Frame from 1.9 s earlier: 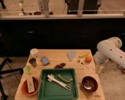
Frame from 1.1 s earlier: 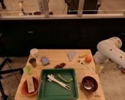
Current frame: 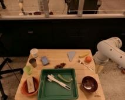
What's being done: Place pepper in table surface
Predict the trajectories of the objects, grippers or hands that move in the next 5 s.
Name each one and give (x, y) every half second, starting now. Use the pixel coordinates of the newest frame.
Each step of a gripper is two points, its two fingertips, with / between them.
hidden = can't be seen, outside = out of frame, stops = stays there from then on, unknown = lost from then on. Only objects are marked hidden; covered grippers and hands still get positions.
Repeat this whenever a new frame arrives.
robot's right gripper: (97, 73)/(93, 59) (97, 73)/(93, 59) (97, 73)/(93, 59) (94, 75)/(90, 61) (81, 82)/(77, 67) (71, 86)/(67, 70) (71, 86)/(67, 70) (66, 84)/(64, 69) (64, 85)/(60, 71) (65, 86)/(60, 73) (66, 86)/(61, 73)

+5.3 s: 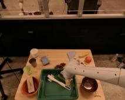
green pepper: (64, 79) (64, 79) (63, 78) (62, 78) (61, 78) (61, 78) (59, 73) (57, 70) (55, 68) (55, 64) (57, 60)
robot's right gripper: (67, 85)/(61, 73) (67, 84)/(61, 72) (67, 84)/(61, 73) (65, 81)/(62, 76) (64, 78)/(63, 78) (65, 78)/(64, 77) (63, 74)/(63, 73) (58, 68)/(58, 67) (58, 68)/(58, 67) (58, 66)/(58, 65) (60, 61)/(60, 60)

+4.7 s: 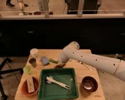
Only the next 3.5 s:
green pepper: (56, 62) (58, 59) (58, 57) (59, 56) stops
robot's right gripper: (58, 63)/(58, 62) (60, 60)/(60, 59) (60, 58)/(60, 57) (60, 57)/(60, 56) (61, 57)/(61, 57) (61, 57)/(61, 57) (60, 59)/(61, 56) (59, 61)/(62, 53)

